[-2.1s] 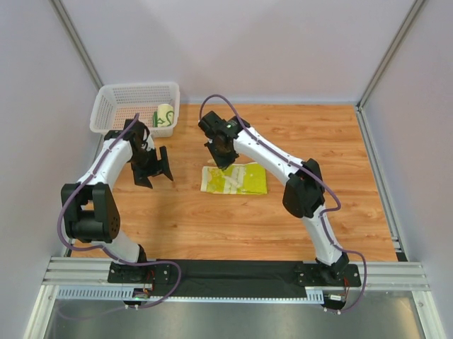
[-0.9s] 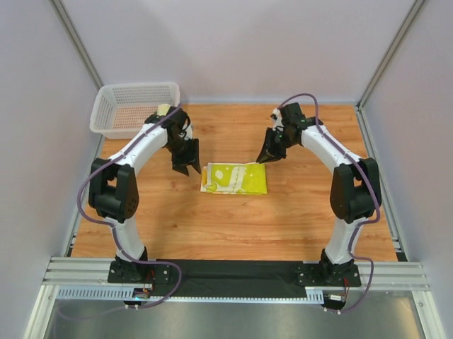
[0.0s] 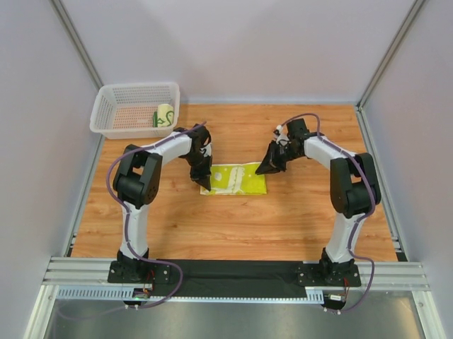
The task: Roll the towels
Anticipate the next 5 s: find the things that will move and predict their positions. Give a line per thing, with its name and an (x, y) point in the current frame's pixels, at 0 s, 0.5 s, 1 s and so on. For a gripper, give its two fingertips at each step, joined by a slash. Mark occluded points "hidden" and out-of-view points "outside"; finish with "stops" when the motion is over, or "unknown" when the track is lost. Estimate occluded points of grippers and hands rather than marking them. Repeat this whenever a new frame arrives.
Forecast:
yellow-green patterned towel: (234, 179) (232, 179) (228, 179) (222, 180) (221, 179) (222, 179) (224, 179) stops
robot's left gripper: (210, 190)/(210, 190) (206, 188)/(206, 188) (205, 188)/(205, 188) (193, 171)/(196, 171) (191, 177)/(195, 177) (187, 181)/(189, 181) (182, 173)/(186, 173) (179, 151)/(201, 153) (187, 149)/(205, 147) (218, 176)/(231, 185) (235, 201)/(241, 208)
robot's right gripper: (256, 173)/(257, 173) (254, 186)/(254, 187) (255, 189)/(255, 189) (255, 178)/(255, 178) (248, 176)/(248, 176) (249, 183)/(249, 183) (249, 185)/(254, 188) (251, 153)/(259, 157) (260, 160)/(269, 162) (276, 164)/(285, 168) (284, 174)/(294, 178)

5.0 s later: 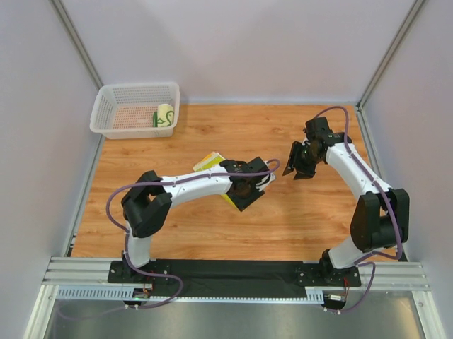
robot's left gripper: (236, 201)/(242, 208) (235, 202)/(241, 209) (237, 201)/(243, 207) (238, 206)/(238, 206) (234, 207)/(234, 207) (235, 202)/(235, 202) (235, 198)/(235, 198) (236, 200)/(236, 200) (229, 191)/(229, 191) (224, 196)/(224, 196) (220, 196)/(220, 196)
robot's right gripper: (284, 174)/(294, 178) (284, 176)/(293, 180) (283, 177)/(292, 181) (279, 177)/(289, 181) (255, 182)/(264, 189) (250, 186)/(259, 193) (253, 188)/(254, 189) (254, 175)/(263, 180) (262, 169)/(271, 174) (260, 165)/(269, 170) (248, 167)/(253, 169)

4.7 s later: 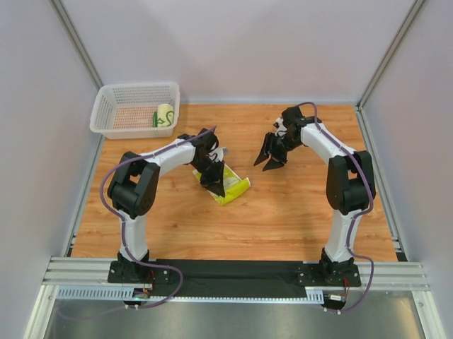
yellow-green patterned towel: (222, 182) (220, 180) (220, 178) (220, 177) (220, 177) (222, 178) (224, 180) (226, 181) (227, 186) (228, 192) (226, 189)
robot's left gripper: (224, 196)/(224, 196) (218, 198)/(218, 198) (216, 192)/(217, 192) (210, 190)/(215, 190) (215, 182)/(222, 185) (222, 191)/(230, 196) (218, 190)/(226, 197) (219, 192)/(221, 194) (225, 201)/(226, 202) (235, 202)/(236, 202) (227, 201)/(228, 201)
robot's right gripper: (255, 165)/(262, 170) (240, 172)/(243, 173) (230, 182)/(232, 183) (234, 185)/(235, 185) (236, 185)/(237, 185) (236, 185)/(237, 185) (236, 185)/(237, 186) (237, 186)/(238, 186) (253, 184)/(254, 184) (268, 176)/(270, 177) (269, 179)/(270, 180)

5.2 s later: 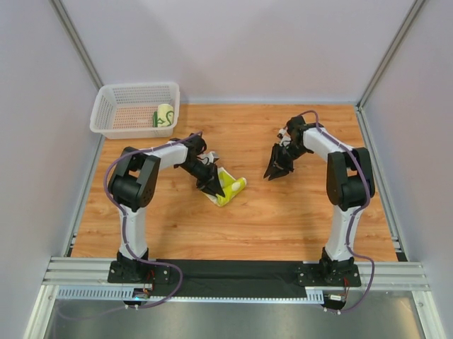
yellow-green patterned towel: (224, 187) (219, 186) (215, 185) (214, 185) (213, 185) (213, 185) (213, 185) (213, 185) (214, 185) (214, 186) (224, 189)
robot's left gripper: (223, 197)/(224, 197) (216, 198)/(217, 197) (213, 197)/(214, 196) (208, 200)/(214, 195) (197, 190)/(205, 187) (217, 186)/(225, 190) (218, 194)/(226, 197) (213, 195)/(221, 199) (210, 195)/(218, 200) (211, 196)/(216, 199) (226, 201)/(230, 203)
robot's right gripper: (265, 177)/(268, 179) (244, 176)/(248, 178) (223, 183)/(226, 184) (223, 187)/(226, 189) (225, 188)/(228, 189) (227, 188)/(230, 190) (228, 189)/(231, 191) (228, 189)/(231, 190) (229, 183)/(233, 185) (236, 182)/(239, 184) (257, 173)/(261, 175)

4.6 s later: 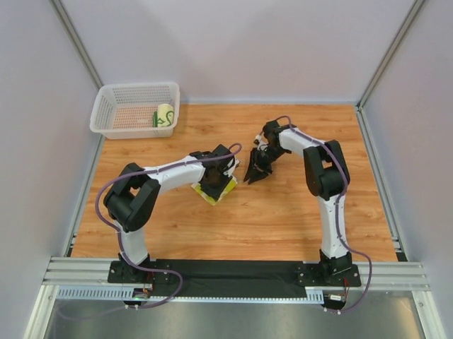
yellow-green patterned towel: (214, 186) (227, 191) (224, 190) (221, 191) (219, 193) (217, 194) (213, 193) (209, 191) (204, 187) (201, 183) (199, 181)
robot's left gripper: (213, 197)/(218, 200) (227, 200)/(231, 200) (224, 198)/(227, 197) (223, 199)/(226, 197) (223, 204)/(227, 201) (214, 201)/(220, 199) (216, 200)/(216, 200) (211, 197)/(212, 196) (201, 195)/(201, 194) (199, 190)/(199, 189) (198, 190)/(199, 188)
robot's right gripper: (245, 181)/(249, 183) (256, 176)/(260, 179) (245, 178)/(252, 183) (227, 179)/(237, 184) (232, 184)/(233, 184) (229, 185)/(230, 185) (225, 188)/(239, 190) (220, 191)/(232, 195) (213, 185)/(224, 190) (207, 189)/(215, 192) (208, 186)/(208, 186)

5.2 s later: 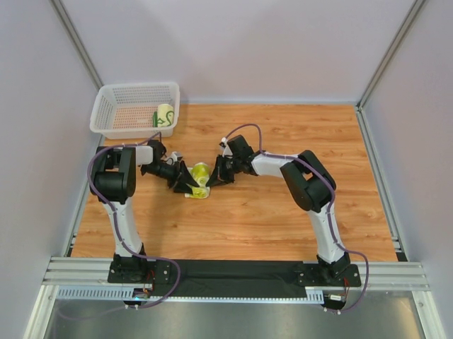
yellow-green patterned towel: (198, 181) (195, 179) (193, 179) (193, 180) (194, 182) (194, 183) (196, 182) (190, 168) (182, 150) (158, 118) (141, 114)
robot's left gripper: (195, 193)/(199, 187) (186, 189)/(194, 184) (186, 178)/(194, 175) (194, 186)/(201, 184) (194, 190)/(202, 187) (190, 189)/(209, 185) (192, 187)/(212, 188) (195, 188)/(195, 188) (181, 158)/(181, 158) (154, 118)/(154, 118) (140, 114)/(140, 114)
robot's right gripper: (207, 185)/(207, 185) (202, 179)/(202, 179) (200, 180)/(200, 180) (203, 184)/(203, 184) (200, 184)/(208, 186) (208, 175)/(216, 177) (223, 173)/(230, 175) (228, 173)/(235, 175) (234, 166)/(239, 169) (242, 167)/(247, 169) (244, 175)/(250, 177)

